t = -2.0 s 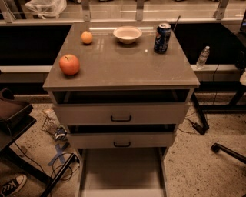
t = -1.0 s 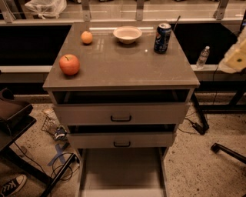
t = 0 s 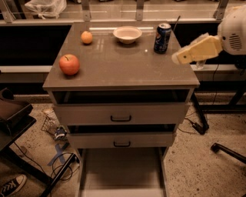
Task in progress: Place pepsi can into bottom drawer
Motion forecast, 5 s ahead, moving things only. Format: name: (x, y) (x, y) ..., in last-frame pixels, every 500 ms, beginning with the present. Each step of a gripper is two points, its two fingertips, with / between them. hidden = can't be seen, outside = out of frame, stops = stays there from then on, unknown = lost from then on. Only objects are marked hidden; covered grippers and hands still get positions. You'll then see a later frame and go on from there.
robot gripper with yellow fingers: (173, 59)/(175, 55) (168, 52)/(170, 48) (163, 52)/(165, 48) (154, 47)/(157, 44) (146, 43)/(148, 40) (147, 38)/(149, 36) (147, 35)/(149, 33) (145, 37)/(147, 34) (146, 37)/(151, 33) (149, 36)/(157, 32) (150, 36)/(160, 32)

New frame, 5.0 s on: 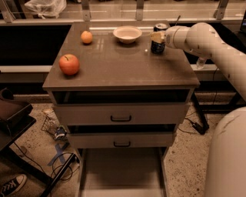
blue pepsi can: (159, 38) (159, 33) (163, 22) (174, 35) (196, 52) (199, 62) (202, 72) (190, 88) (176, 114) (165, 132) (161, 135)
robot gripper with yellow fingers: (150, 36)/(160, 32) (150, 31)/(159, 27) (154, 21)/(163, 17) (162, 35)/(173, 27) (184, 53)/(195, 40) (188, 63)/(199, 50) (191, 74)/(204, 60) (180, 90)/(192, 77) (166, 115)/(179, 103) (157, 133)/(169, 121) (153, 136)/(166, 124)

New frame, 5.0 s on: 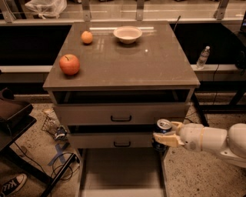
blue pepsi can: (161, 135) (154, 147) (148, 155) (143, 157) (129, 166) (122, 167) (114, 167) (110, 169) (108, 170) (108, 174) (107, 176)
robot gripper with yellow fingers: (153, 136)/(166, 124) (146, 149)/(157, 137) (140, 157)/(150, 145) (135, 160)/(145, 148) (122, 170)/(130, 158) (115, 171)/(123, 159) (108, 171)/(115, 159) (104, 173)/(112, 161) (102, 175)/(110, 163) (101, 179)/(109, 167) (101, 180)/(109, 169)

